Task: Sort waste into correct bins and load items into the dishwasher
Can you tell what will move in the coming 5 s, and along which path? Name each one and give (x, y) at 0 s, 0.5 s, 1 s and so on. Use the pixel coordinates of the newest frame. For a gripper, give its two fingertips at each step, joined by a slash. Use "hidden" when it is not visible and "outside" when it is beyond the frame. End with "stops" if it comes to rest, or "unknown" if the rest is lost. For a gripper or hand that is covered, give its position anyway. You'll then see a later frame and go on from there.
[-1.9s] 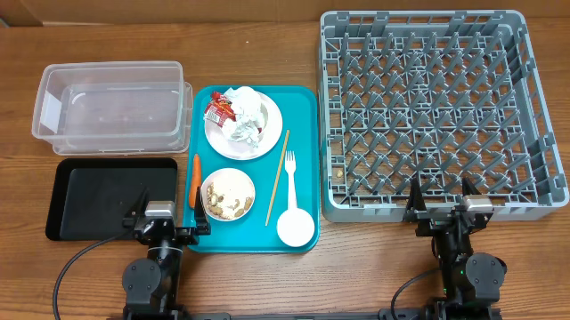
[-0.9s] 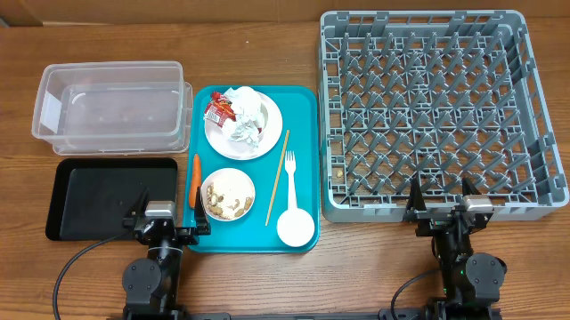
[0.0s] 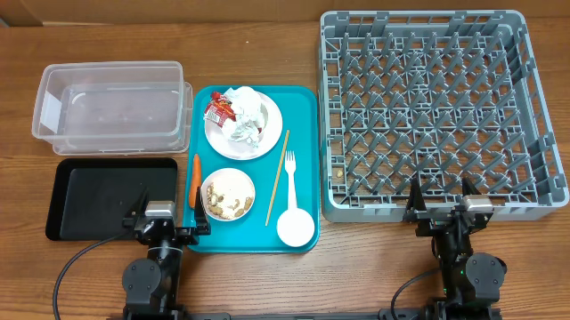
robot's left gripper: (149, 189)/(197, 188) (149, 189)/(197, 188) (149, 189)/(197, 188) (149, 189)/(197, 188) (139, 189)/(190, 187) (162, 185)/(211, 192) (202, 188)/(240, 207) (179, 183)/(224, 201) (178, 148)/(225, 148) (226, 157)/(264, 148) (230, 147)/(267, 134)

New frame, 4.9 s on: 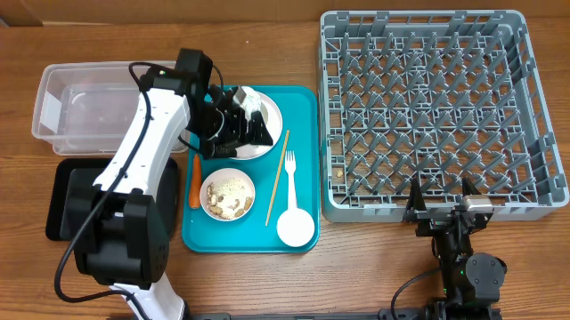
robot's left gripper: (237, 154)/(271, 142) (224, 106)/(268, 101) (225, 106)/(259, 103) (230, 106)/(264, 105) (236, 113)/(267, 112) (242, 113)/(267, 111) (241, 111)/(260, 110) (248, 111)/(252, 111) (248, 108)/(248, 108) (218, 85)/(218, 85) (125, 97)/(125, 97)

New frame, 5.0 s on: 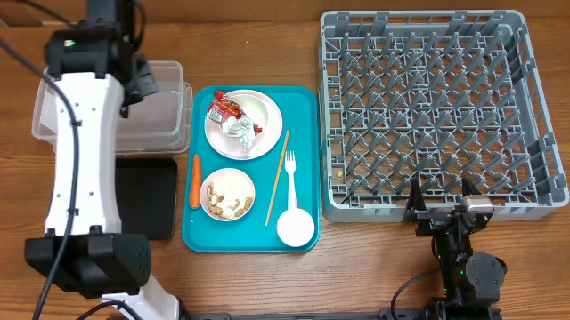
robot's left gripper: (125, 97)/(125, 97) (92, 117)/(92, 117) (84, 105)/(84, 105) (88, 105)/(88, 105) (80, 120)/(80, 120) (86, 121)/(88, 120) (84, 122)/(95, 115) (122, 85)/(140, 75) (201, 117)/(238, 102) (233, 131)/(274, 124) (232, 133)/(272, 127)

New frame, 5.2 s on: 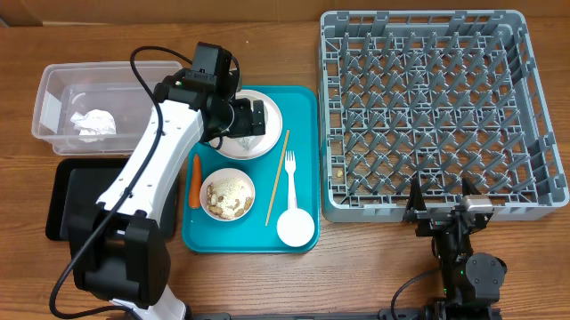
robot's left gripper: (222, 131)/(261, 125) (223, 128)/(253, 124) (226, 131)/(250, 127) (219, 135)/(251, 130) (216, 134)/(257, 128) (220, 129)/(251, 124) (215, 130)/(256, 125) (221, 129)/(252, 125) (224, 132)/(250, 128) (230, 132)/(243, 130) (236, 132)/(236, 132)

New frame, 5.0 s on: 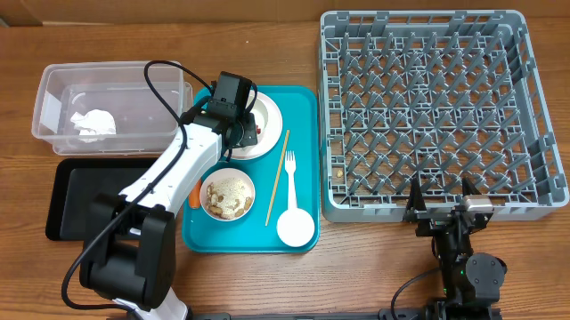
robot's left gripper: (236, 132)/(236, 132) (234, 132)/(235, 131) (197, 101)/(198, 101) (132, 105)/(132, 105) (124, 121)/(125, 121) (128, 117)/(130, 116) (130, 122)/(139, 118) (118, 110)/(134, 103) (164, 92)/(189, 83) (195, 76)/(239, 72) (201, 87)/(240, 88)

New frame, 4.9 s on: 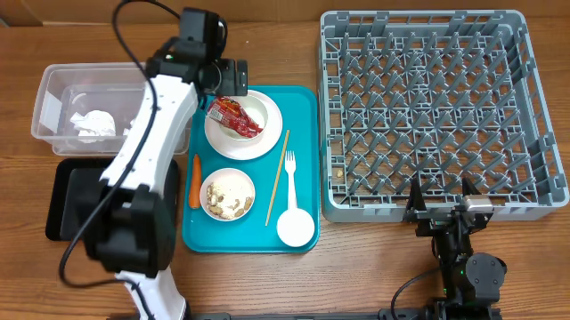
red snack wrapper: (233, 116) (234, 119) (236, 120) (240, 120) (222, 88) (187, 77) (147, 90) (138, 100) (139, 104) (137, 105) hidden
robot's left gripper: (197, 81)/(240, 81) (207, 99)/(241, 102) (222, 103)/(227, 103) (223, 109)/(223, 109) (215, 82)/(215, 82) (157, 72)/(157, 72) (113, 87)/(114, 87) (115, 98)/(115, 98) (114, 89)/(117, 88) (119, 101)/(119, 101) (171, 115)/(171, 115)

